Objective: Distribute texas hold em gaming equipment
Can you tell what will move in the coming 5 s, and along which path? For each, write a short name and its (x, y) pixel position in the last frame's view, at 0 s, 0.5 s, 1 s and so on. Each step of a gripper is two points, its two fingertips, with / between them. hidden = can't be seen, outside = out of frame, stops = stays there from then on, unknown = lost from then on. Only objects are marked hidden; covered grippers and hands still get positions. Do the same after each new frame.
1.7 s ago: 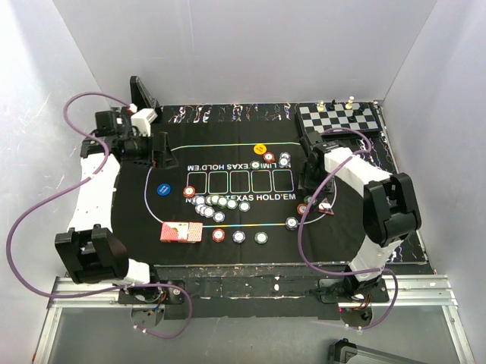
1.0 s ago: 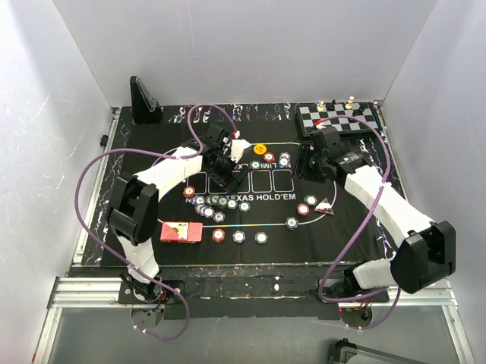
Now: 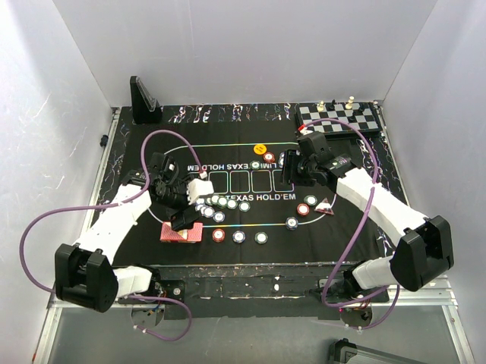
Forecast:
red playing card box: (181, 232) (181, 232) (181, 232) (181, 232) (181, 232) (181, 224) (181, 203) (196, 177) (204, 169) (207, 171) (209, 172)
left gripper: (178, 231)/(179, 218) (175, 240)/(176, 221) (174, 242)/(175, 221) (174, 242)/(175, 222) (174, 242)/(175, 222) (174, 234)/(176, 215) (175, 213)/(176, 194) (192, 187)/(188, 169) (201, 179)/(196, 161) stops
right gripper: (283, 183)/(286, 152) (282, 183)/(286, 152) (282, 182)/(286, 152) (282, 182)/(286, 152) (282, 181)/(286, 151) (275, 180)/(280, 152) (258, 177)/(264, 154) (224, 172)/(229, 159) (210, 169)/(215, 158) (208, 166)/(212, 159) (208, 167)/(211, 162)

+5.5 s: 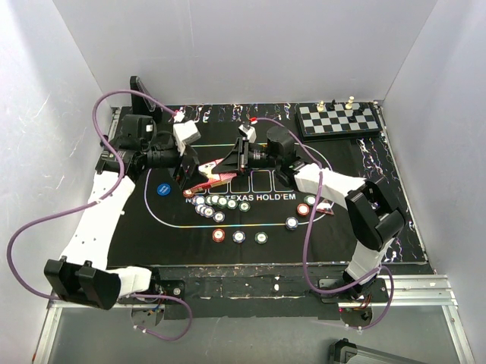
red playing card box: (212, 175) (210, 179) (208, 177) (208, 176) (207, 176) (207, 178) (206, 181) stops
red-backed playing card: (220, 172) (219, 176) (218, 174) (217, 173) (216, 173) (216, 176) (216, 180) (216, 182) (217, 181) (220, 180) (224, 179)
left gripper: (206, 183)/(200, 166) (204, 190)/(199, 172) (203, 191)/(198, 172) (202, 190)/(198, 171) (202, 190)/(197, 171) (202, 190)/(197, 171) (202, 191)/(197, 174) stops
right gripper: (212, 171)/(213, 168) (211, 175)/(212, 172) (210, 174)/(211, 171) (209, 172)/(210, 169) (207, 172)/(209, 169) (207, 173)/(208, 170) (209, 176)/(210, 173) (215, 179)/(216, 177) (216, 182)/(217, 180) (220, 181)/(221, 179) (225, 180)/(227, 177)

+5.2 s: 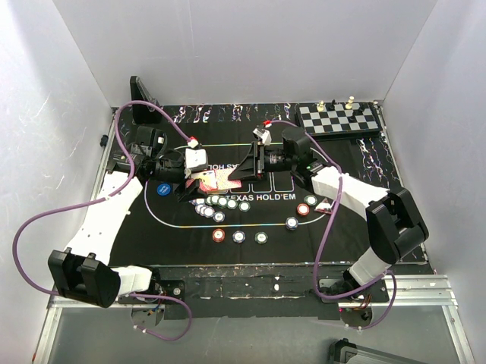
red-backed playing card: (226, 179) (232, 178) (238, 174) (241, 156) hidden hidden hidden hidden (185, 198) stops
right gripper: (228, 179)/(229, 177) (234, 177)/(235, 175) (243, 172)/(244, 170) (246, 154)/(247, 152) (221, 157)/(223, 155) (197, 173)/(198, 171) (198, 175)/(197, 171) (206, 171)/(201, 163) (231, 166)/(222, 156) (231, 174)/(224, 166) (222, 181)/(217, 176)

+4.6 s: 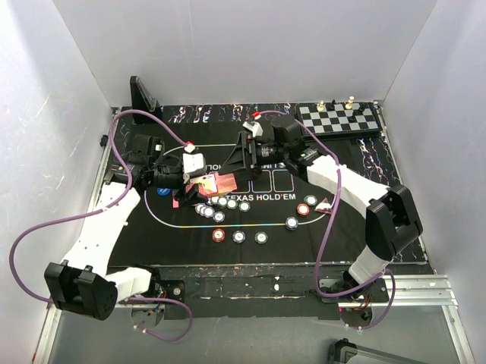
red-backed playing card: (221, 183) (222, 181) (224, 180) (227, 180) (229, 175) (230, 174) (230, 172) (229, 173) (228, 177) (225, 181) (229, 179)
left gripper: (206, 198)/(200, 178) (207, 196)/(200, 177) (207, 196)/(200, 175) (207, 195)/(200, 174) (210, 191)/(201, 171) (210, 190)/(201, 170) (211, 190)/(203, 169) (215, 192)/(206, 171) (213, 194)/(205, 173) stops
right gripper: (226, 177)/(219, 171) (220, 183)/(216, 177) (222, 184)/(220, 181) (228, 178)/(227, 176) (231, 175)/(229, 172) (221, 179)/(217, 176) (220, 177)/(218, 174) (219, 178)/(217, 176) (218, 181)/(216, 179) (221, 183)/(219, 181) (228, 180)/(227, 178)

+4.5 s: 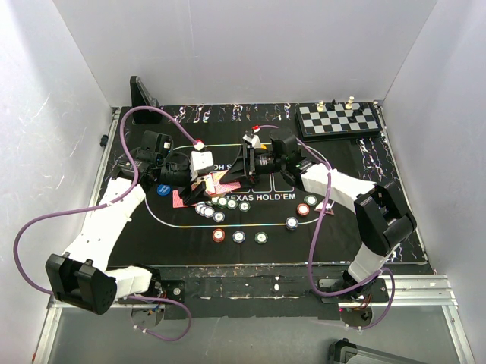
red-backed playing card: (225, 181) (230, 178) (235, 175) (241, 168) (250, 155) (259, 141) (263, 138) (262, 143) (262, 145) hidden (262, 145)
right gripper: (221, 184)/(219, 181) (229, 180)/(227, 177) (236, 176)/(235, 174) (244, 168)/(244, 166) (253, 154)/(253, 152) (263, 140)/(262, 138) (272, 137)/(268, 132) (281, 141)/(273, 132) (268, 148)/(257, 137) (244, 168)/(235, 159) (230, 183)/(223, 175)

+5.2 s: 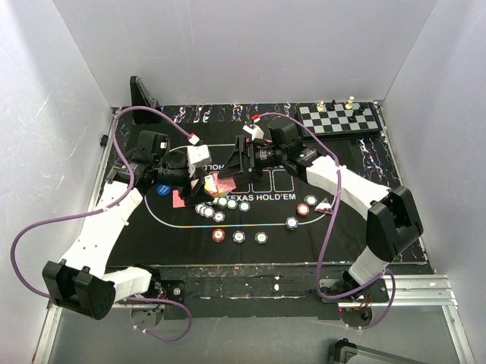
red-backed playing card: (220, 184) (220, 184) (226, 182) (230, 181) (230, 181) (231, 180) (233, 179) (235, 178) (239, 175) (256, 170) (277, 191)
right gripper: (225, 184)/(218, 176) (217, 184)/(214, 180) (224, 182)/(222, 179) (228, 181)/(227, 178) (228, 181)/(226, 179) (227, 182)/(225, 179) (231, 182)/(229, 179) (237, 182)/(236, 179) (244, 180)/(244, 177) (261, 173)/(260, 171) (281, 194)/(280, 192)

